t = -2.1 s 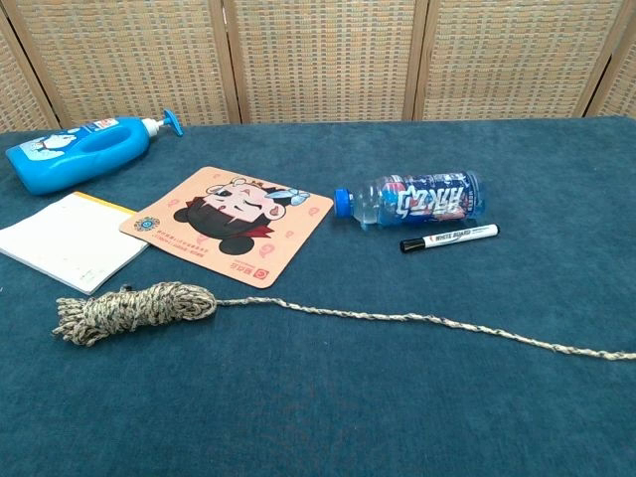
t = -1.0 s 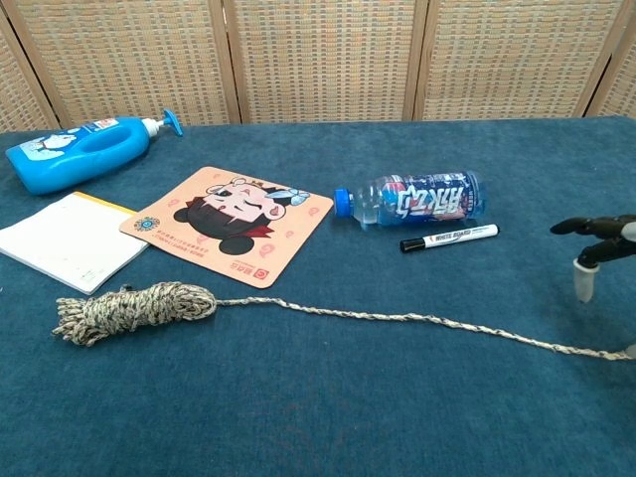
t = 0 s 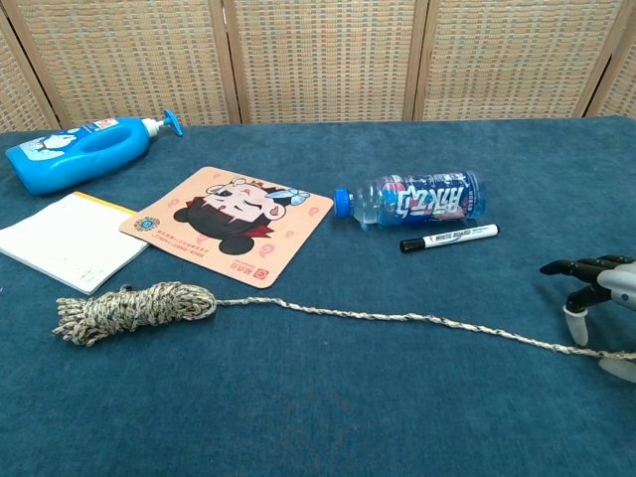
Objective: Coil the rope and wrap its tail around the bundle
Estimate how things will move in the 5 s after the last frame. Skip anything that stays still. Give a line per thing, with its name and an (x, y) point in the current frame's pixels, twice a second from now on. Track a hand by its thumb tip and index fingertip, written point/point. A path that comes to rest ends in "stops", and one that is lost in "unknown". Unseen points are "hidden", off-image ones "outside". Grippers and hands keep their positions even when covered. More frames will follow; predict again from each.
beige speckled rope bundle: (184, 309) (184, 309) (184, 309) (185, 307) (186, 306) (186, 305) (186, 305) (187, 303) (190, 296) (224, 216) (280, 133)
left robot hand: outside outside outside outside (0, 320)/(28, 195) (68, 334)/(106, 231) (99, 337)/(132, 274) (105, 327)/(133, 285) (111, 314)/(128, 284) (152, 225)/(166, 194) (219, 134)/(233, 103)
right robot hand: (600, 362)/(582, 344) (595, 357)/(585, 347) (593, 355)/(591, 349) (600, 320)/(599, 312) (610, 305)/(608, 296) (612, 300)/(611, 291) (610, 301)/(609, 292) (609, 299)/(608, 290) (613, 294)/(612, 285) (590, 261)/(588, 251) (548, 193)/(545, 183)

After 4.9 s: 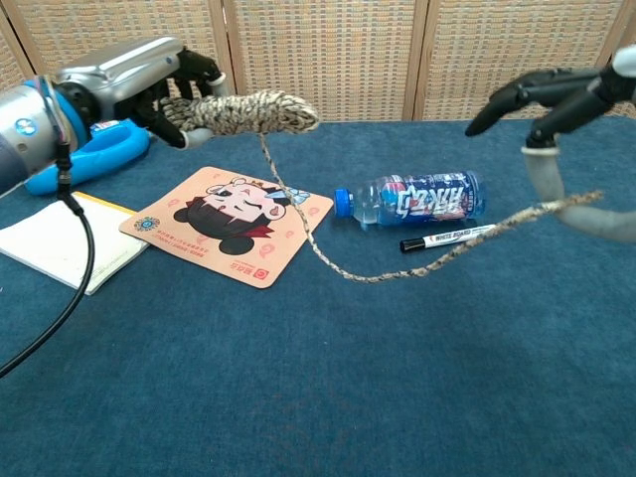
beige speckled rope bundle: (272, 132) (328, 141) (337, 158) (354, 188) (367, 208) (357, 195) (352, 154) (353, 82) (348, 45) (341, 50) (346, 64)
left robot hand: (211, 132)/(225, 100) (272, 146)/(286, 120) (295, 169)/(309, 144) (322, 202)/(338, 177) (332, 222)/(352, 196) (312, 212)/(334, 181) (295, 184)/(317, 140) (305, 128)/(315, 82) (311, 88)/(311, 50) (309, 77)/(302, 47) (312, 92)/(306, 64)
right robot hand: (558, 212)/(555, 203) (483, 72)/(480, 56) outside outside outside outside (467, 0)/(466, 0) (488, 28)/(492, 22) (509, 89)/(512, 78) (531, 138)/(532, 129) (542, 127)/(541, 116)

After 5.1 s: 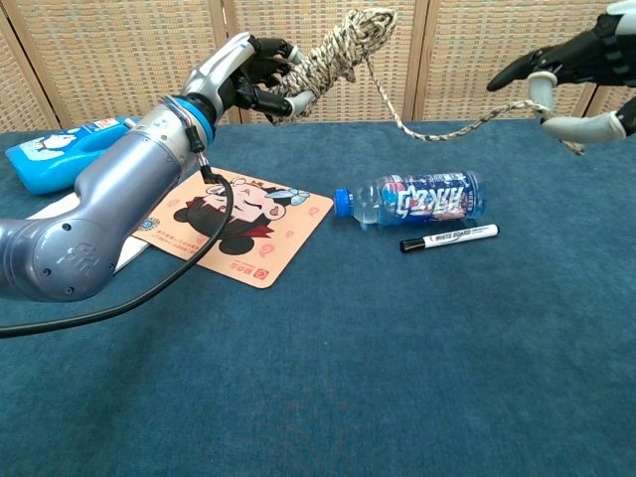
beige speckled rope bundle: (347, 66) (356, 81) (367, 134) (373, 150) (381, 155) (385, 141) (383, 144) (396, 156) (406, 170) (407, 162) (407, 154)
left robot hand: (312, 94)/(307, 67) (318, 115)/(313, 86) (331, 163)/(335, 134) (337, 179)/(344, 148) (337, 187)/(349, 150) (335, 179)/(347, 139) (335, 183)/(347, 143) (351, 190)/(363, 153) (359, 205)/(375, 165) (351, 203)/(367, 159) (354, 195)/(369, 149)
right robot hand: (544, 125)/(543, 114) (497, 39)/(496, 27) outside outside outside (410, 0)/(412, 0) (419, 0)/(421, 0) outside outside (399, 0)/(402, 0) (406, 63)/(409, 69)

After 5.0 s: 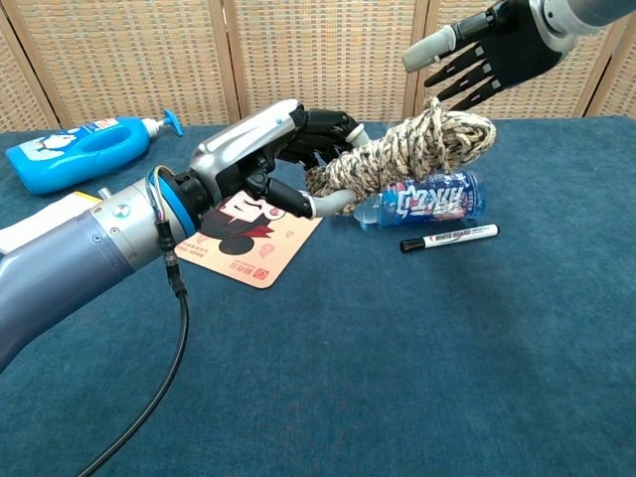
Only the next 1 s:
beige speckled rope bundle: (407, 154) (396, 123) (363, 97)
left robot hand: (354, 195)/(369, 149) (346, 161)/(356, 114) (314, 135)/(325, 86)
right robot hand: (406, 63)/(409, 69) (439, 40)/(447, 43) (534, 56)/(565, 30)

